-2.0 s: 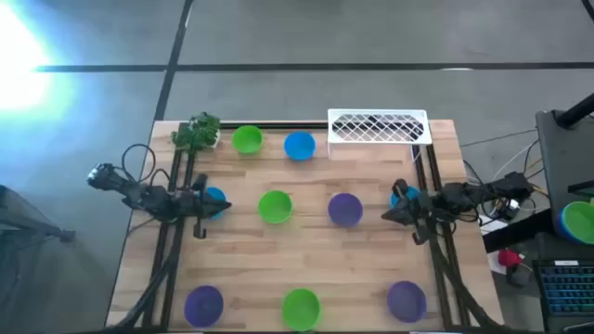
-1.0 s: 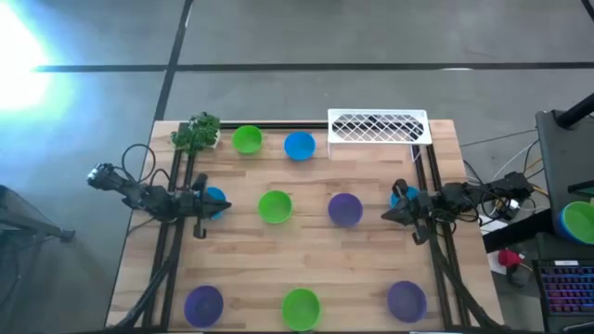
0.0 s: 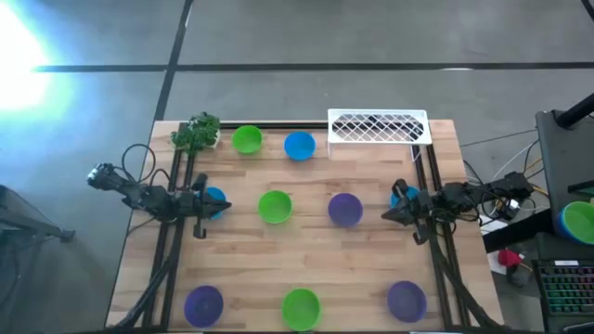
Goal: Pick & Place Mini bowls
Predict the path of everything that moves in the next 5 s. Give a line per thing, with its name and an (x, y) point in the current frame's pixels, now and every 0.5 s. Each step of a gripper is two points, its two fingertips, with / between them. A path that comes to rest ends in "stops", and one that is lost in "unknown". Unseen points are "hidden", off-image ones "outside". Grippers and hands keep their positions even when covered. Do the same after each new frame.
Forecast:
robot's left gripper: (232, 208)/(232, 208) (232, 208)/(232, 208) (232, 208)/(232, 208) (231, 206)/(231, 206) (231, 201)/(231, 201) (227, 189)/(227, 189) (227, 172)/(227, 172) (224, 157)/(224, 157) (235, 153)/(235, 153) (245, 145)/(245, 145) (254, 142)/(258, 144)
robot's right gripper: (382, 217)/(382, 217) (391, 210)/(391, 210) stops

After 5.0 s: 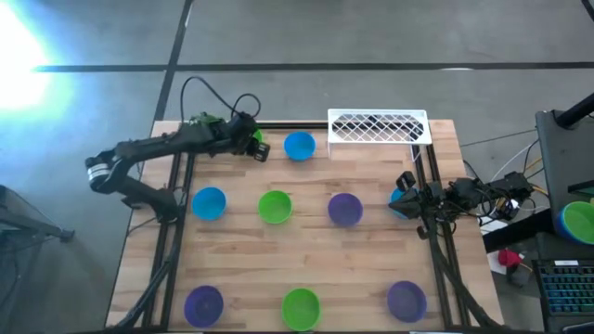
green mini bowl: (247, 140) (247, 140) (248, 142) (247, 145) (248, 140) (262, 129) (275, 136) (281, 134) (285, 137) stops
robot's left gripper: (254, 142)/(258, 144) (255, 145)/(259, 147) (256, 146)/(260, 148) (257, 151)/(258, 151) (259, 144)/(259, 144) (270, 148)/(270, 148) (276, 152)/(276, 152) (281, 150)/(281, 150) (283, 153)/(283, 153) stops
robot's right gripper: (389, 205)/(389, 205) (389, 205)/(389, 205) (389, 205)/(389, 205) (389, 204)/(389, 204) (388, 202)/(388, 202) (388, 177)/(388, 177) (384, 162)/(384, 162) (361, 151)/(361, 151) (338, 147)/(338, 147) (318, 145)/(319, 145) (312, 145)/(312, 145)

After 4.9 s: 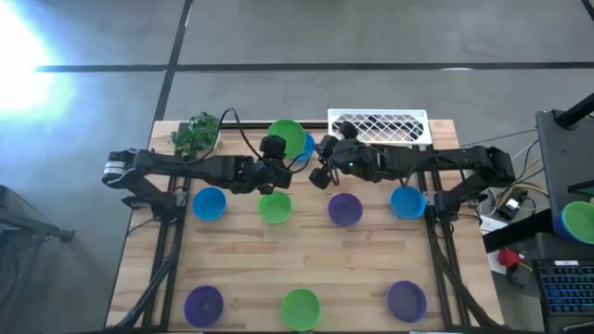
green mini bowl: (287, 138) (287, 138) (287, 138) (287, 138) (288, 138) (289, 137) (291, 137) (291, 138) (291, 138) (292, 138) (298, 132)
robot's right gripper: (312, 146)/(312, 145) (313, 143)/(313, 143) (312, 145)/(313, 144) (307, 141)/(313, 134) (306, 138)/(311, 132) (306, 135)/(311, 130) (307, 133)/(311, 130) (309, 131)/(309, 131) (309, 131)/(309, 131) (309, 131)/(309, 131) (312, 126)/(312, 126)

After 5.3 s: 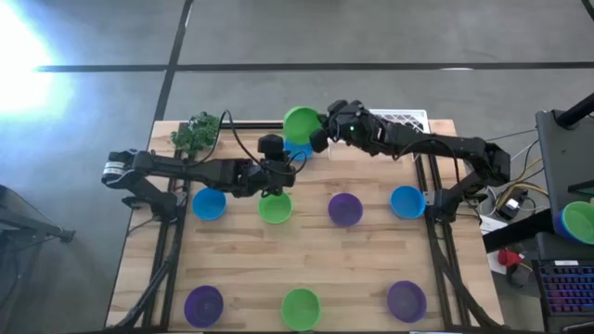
green mini bowl: (303, 125) (340, 115) (381, 123) (403, 123) (410, 125) stops
robot's right gripper: (319, 116)/(319, 116) (356, 106)/(356, 105) (400, 118)/(400, 118) (425, 118)/(425, 118) (430, 121)/(431, 121) (430, 122)/(430, 122) (429, 123)/(429, 123) (428, 123)/(428, 123) (427, 124)/(427, 124) (423, 125)/(428, 124) (421, 120)/(429, 118)

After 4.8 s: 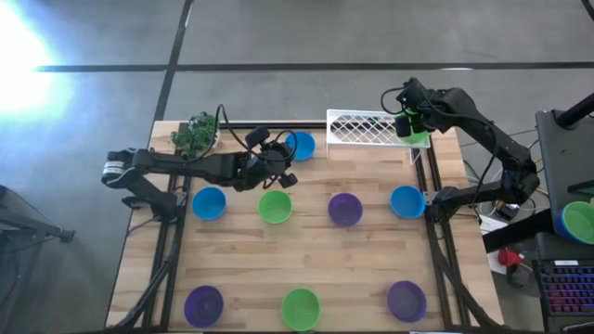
robot's left gripper: (288, 142)/(292, 147) (290, 144)/(292, 150) (292, 151)/(293, 157) (293, 160)/(293, 165) (294, 157)/(294, 162) (293, 154)/(294, 159) (294, 155)/(295, 160) (294, 155)/(294, 160) (292, 157)/(293, 162) stops
robot's right gripper: (421, 124)/(429, 123) (420, 117)/(427, 116) (413, 121)/(417, 120) (408, 123)/(413, 121) stops

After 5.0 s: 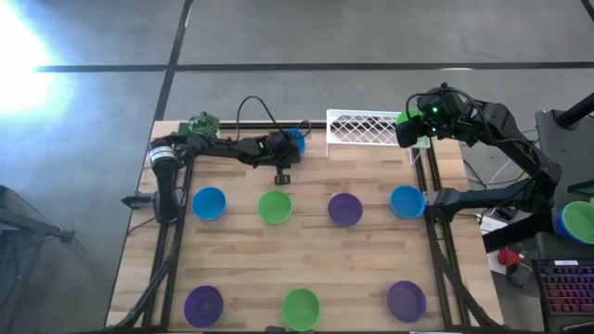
blue mini bowl: (291, 142) (292, 140) (297, 122) (316, 116) (331, 119) (336, 125) (336, 125) (341, 127) (337, 122) stops
robot's left gripper: (291, 159)/(291, 159) (293, 157)/(293, 157) (297, 139)/(297, 139) (315, 128)/(315, 128) (331, 139)/(331, 139) (334, 143)/(334, 143) (334, 141)/(334, 141) (334, 138)/(334, 142) (334, 132)/(334, 136) (340, 126)/(340, 130) (326, 112)/(327, 116)

